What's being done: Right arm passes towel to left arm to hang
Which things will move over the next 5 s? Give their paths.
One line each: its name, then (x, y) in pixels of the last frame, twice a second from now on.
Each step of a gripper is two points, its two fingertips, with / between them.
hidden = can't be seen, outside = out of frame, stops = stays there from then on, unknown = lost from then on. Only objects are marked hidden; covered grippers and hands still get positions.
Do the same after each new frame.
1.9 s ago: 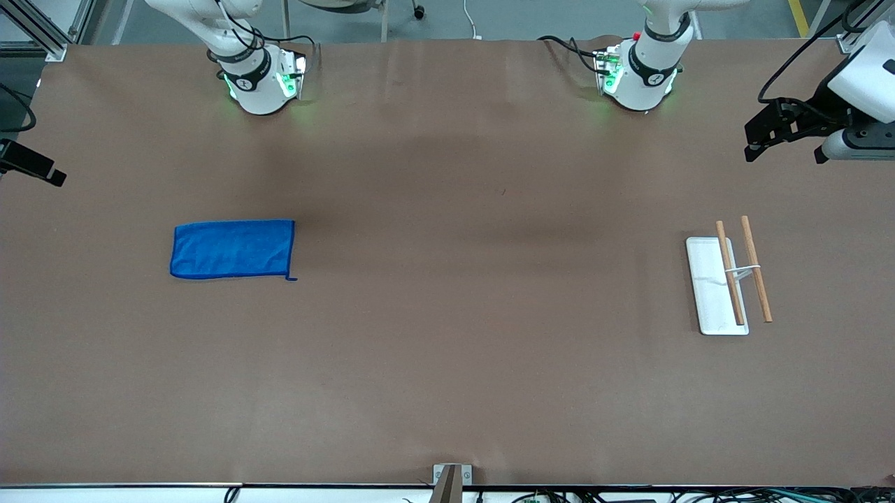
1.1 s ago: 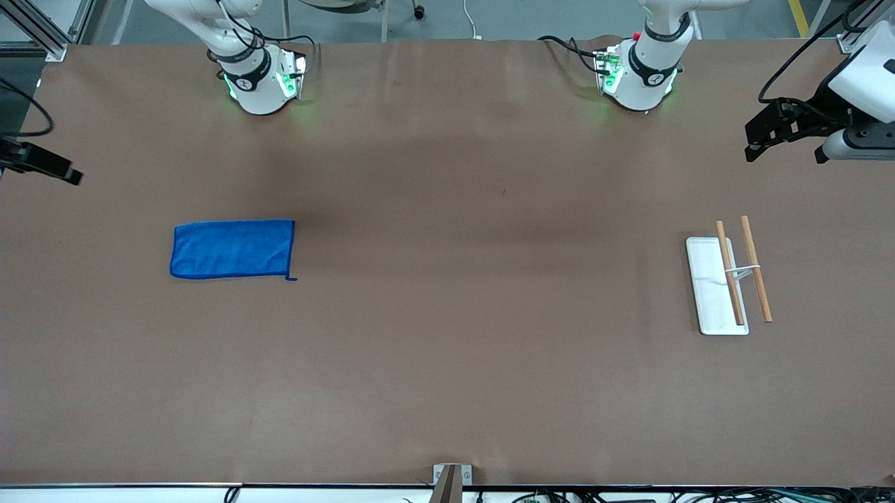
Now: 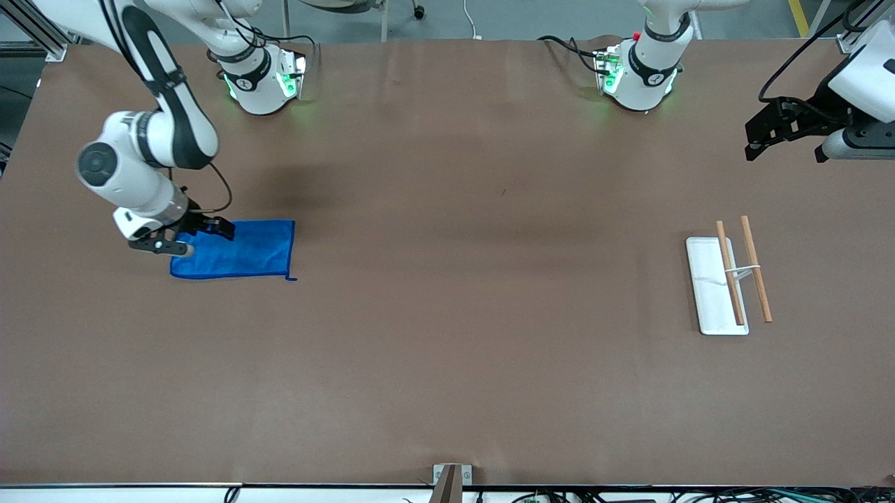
blue towel: (232, 249) (232, 249) (232, 249) (231, 249) (231, 243) (237, 243) (326, 250) (384, 245) (442, 241) (454, 234) (456, 233)
robot's left gripper: (750, 156)/(814, 158) (750, 156)/(814, 158) (750, 156)/(814, 158) (742, 153)/(806, 155) (684, 186)/(744, 196) (573, 232)/(612, 244) (510, 241)/(532, 246) (491, 230)/(495, 241) (485, 230)/(477, 238) stops
robot's right gripper: (194, 232)/(228, 236) (212, 238)/(243, 240) (217, 239)/(244, 240) (223, 240)/(236, 241) (207, 225)/(209, 226) (223, 226)/(225, 227) (314, 234)/(316, 234) (400, 237)/(401, 237) (440, 226)/(442, 226) (448, 220)/(449, 219) (448, 219)/(450, 219)

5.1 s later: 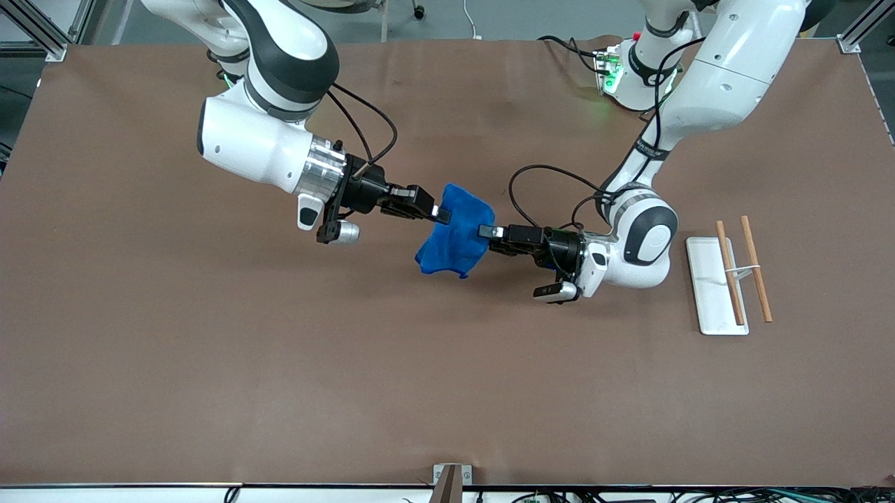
blue towel: (456, 233) (473, 250) (490, 268) (508, 287) (529, 307) (589, 280) (650, 253) (711, 237) (731, 250) (746, 251) (753, 251)
robot's left gripper: (478, 230)/(471, 235) (476, 235)/(476, 235) (487, 246)/(486, 247) (501, 277)/(501, 277) (524, 302)/(525, 302) (601, 273)/(602, 273) (680, 230)/(682, 229) (738, 227)/(740, 227) (753, 244)/(754, 244) (778, 245)/(780, 244) (808, 243)/(810, 243)
robot's right gripper: (448, 219)/(450, 219) (448, 219)/(450, 219) (422, 226)/(437, 224) (249, 247)/(285, 245) (108, 227)/(147, 238) (10, 169)/(60, 181) outside/(51, 176) outside/(50, 176) outside/(45, 175) stops

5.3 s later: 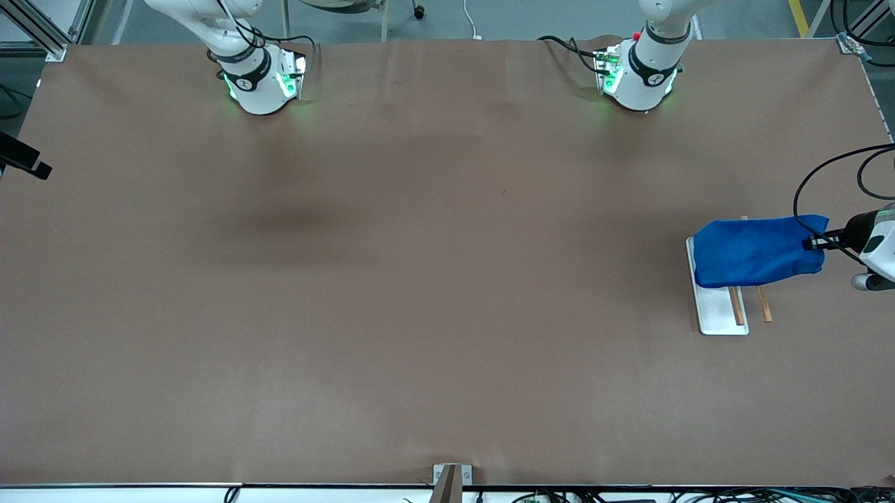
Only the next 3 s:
blue towel: (757, 251) (757, 251) (730, 256) stops
robot's left gripper: (806, 246)/(808, 246) (810, 247)/(816, 246) (819, 252)/(853, 251) (822, 250)/(868, 249) (798, 241)/(852, 237) (781, 211)/(844, 211) (758, 168)/(822, 167)

